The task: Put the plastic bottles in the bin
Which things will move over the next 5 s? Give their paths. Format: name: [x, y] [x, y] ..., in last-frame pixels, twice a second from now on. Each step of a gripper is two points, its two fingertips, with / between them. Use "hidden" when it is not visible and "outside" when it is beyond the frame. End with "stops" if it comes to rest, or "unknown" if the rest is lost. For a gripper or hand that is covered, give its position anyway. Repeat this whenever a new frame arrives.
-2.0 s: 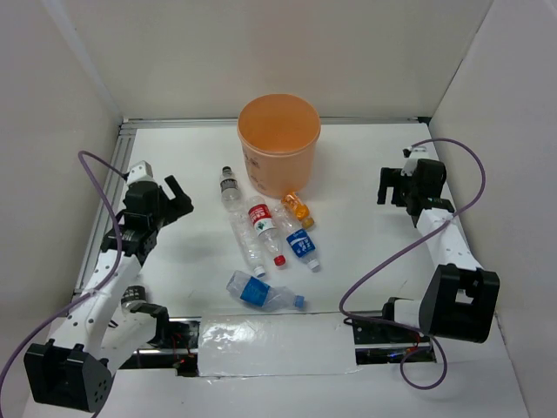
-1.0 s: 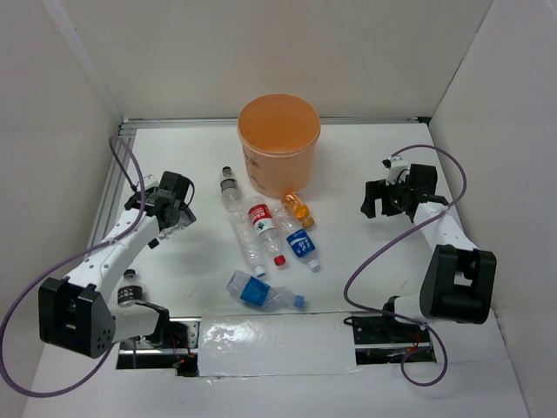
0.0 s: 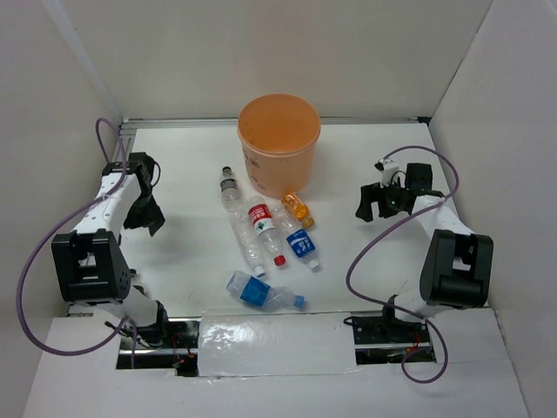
small black-label bottle: [131, 292] [131, 292] [131, 292] [131, 292] [131, 292] [131, 292] [131, 292] [132, 288] [147, 231] [213, 129] [265, 116]
robot's left gripper: [119, 243]/[150, 234] [118, 241]/[149, 237] [114, 247]/[144, 248] [123, 257]/[152, 262] [116, 259]/[143, 265] [117, 268]/[144, 274] [120, 274]/[146, 281] [130, 277]/[142, 281] [142, 221]/[155, 224] [210, 96]/[224, 98] [261, 91]/[274, 92]
robot's right gripper: [357, 214]/[379, 207] [352, 217]/[368, 204] [340, 207]/[353, 192] [332, 212]/[345, 196] [333, 209]/[346, 194] [333, 210]/[347, 197] [331, 209]/[345, 197] [334, 214]/[348, 203] [339, 216]/[351, 204] [339, 214]/[346, 206] [340, 221]/[353, 205]

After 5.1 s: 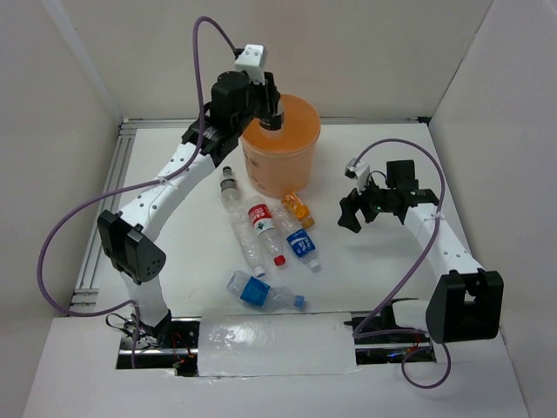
small black-label bottle: [272, 116] [289, 156] hidden hidden hidden hidden hidden hidden hidden hidden hidden
small black-label bottle: [230, 188] [230, 188] [230, 188] [230, 188] [230, 188] [229, 188] [229, 167] [249, 100] [273, 143] [274, 150] [274, 150]
small orange bottle: [298, 209] [298, 209] [300, 208] [304, 194] [302, 142] [278, 148] [284, 150] [284, 150] hidden hidden hidden
blue-label bottle with white cap: [297, 237] [297, 237] [293, 234] [296, 233] [296, 233] [296, 233] [296, 233] [296, 233] [296, 232] [296, 224] [290, 178]
robot's left gripper: [265, 92]/[278, 94] [243, 132]/[273, 136] [200, 209]/[230, 207] [208, 200]/[235, 195] [215, 185]/[240, 181] [219, 189]/[243, 186] [215, 183]/[227, 182] [251, 98]/[264, 98] [248, 114]/[277, 115] [212, 231]/[238, 221] [221, 244]/[245, 229]
robot's right gripper: [338, 222]/[354, 203] [304, 217]/[319, 200] [292, 213]/[311, 203] [299, 209]/[312, 198] [289, 135]/[302, 112] [278, 134]/[294, 112] [318, 183]/[332, 160] [315, 225]/[323, 204] [292, 240]/[304, 221] [292, 235]/[298, 227] [290, 189]/[293, 171]

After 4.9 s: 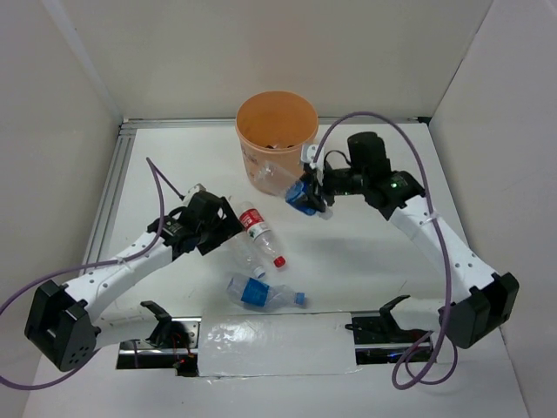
orange bin: [277, 142] [277, 142] [277, 142] [277, 142] [277, 142] [275, 131] stops
blue-label bottle with white cap: [292, 190] [271, 101] [275, 133] [278, 148] [278, 148] [276, 138] stops
clear unlabelled bottle: [241, 246] [241, 246] [239, 255] [247, 219] [272, 127] [269, 116] hidden hidden hidden hidden hidden
blue-label bottle with blue cap: [264, 293] [264, 293] [261, 303] [259, 304] [259, 302] [259, 302] [259, 302] [258, 306] [250, 284] [288, 149] [272, 116]
robot's left gripper: [220, 243]/[244, 228] [223, 247]/[247, 233] [227, 252]/[243, 243] [235, 206]/[250, 200] [265, 112]/[281, 108] [253, 96]/[272, 88] [245, 104]/[267, 93] [195, 181]/[221, 173] [200, 209]/[225, 199] [203, 211]/[223, 195] [239, 226]/[260, 213]
robot's right gripper: [293, 202]/[295, 184] [267, 110]/[276, 91] [281, 131]/[294, 103] [310, 225]/[313, 206] [310, 252]/[308, 223] [298, 282]/[281, 255] [292, 286]/[271, 261] [280, 300]/[256, 282] [266, 275]/[257, 266] [309, 148]/[308, 134] [286, 109]/[288, 81]

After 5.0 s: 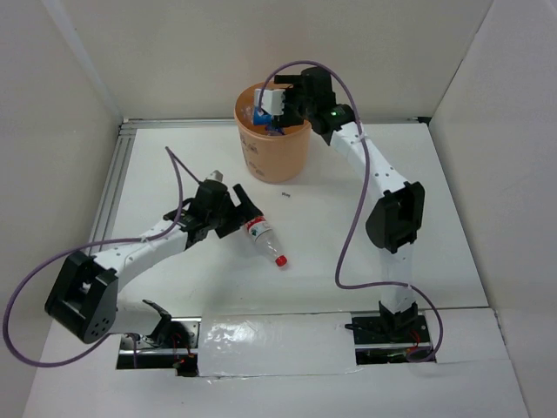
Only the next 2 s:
red-label bottle: [262, 233] [272, 231] [276, 223] [279, 182] [283, 130]
robot's left gripper: [239, 226]/[260, 213] [257, 228]/[282, 218] [266, 237]/[275, 236] [280, 116]/[295, 116] [261, 91]/[287, 86]
robot's right gripper: [286, 109]/[288, 81] [315, 128]/[327, 99] [338, 185]/[344, 173] [335, 233]/[345, 216] [337, 234]/[349, 213]

